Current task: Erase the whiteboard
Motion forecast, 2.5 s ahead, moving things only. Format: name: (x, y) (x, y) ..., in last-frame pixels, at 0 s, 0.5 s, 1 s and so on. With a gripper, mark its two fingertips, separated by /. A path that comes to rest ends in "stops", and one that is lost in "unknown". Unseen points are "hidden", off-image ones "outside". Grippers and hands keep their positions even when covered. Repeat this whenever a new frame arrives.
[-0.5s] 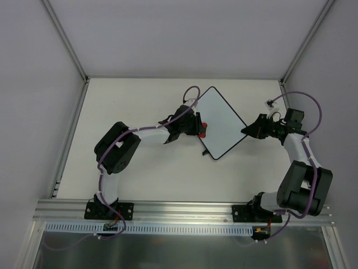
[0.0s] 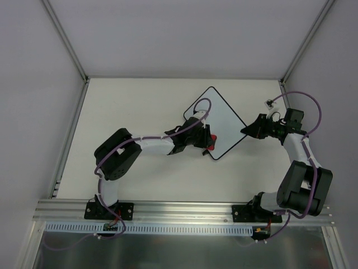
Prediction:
red bone-shaped eraser: (211, 142) (179, 127) (148, 151) (139, 159) stops
robot's left gripper: (209, 141)/(213, 142) (176, 127)/(180, 127) (138, 151)/(143, 150) (129, 162)/(145, 159) (91, 123)/(115, 120) (62, 120)/(92, 118)
robot's right gripper: (242, 130)/(242, 130) (238, 134)/(245, 133) (252, 123)/(268, 123) (281, 108)/(306, 113) (294, 117)/(325, 124) (297, 120)/(330, 127)

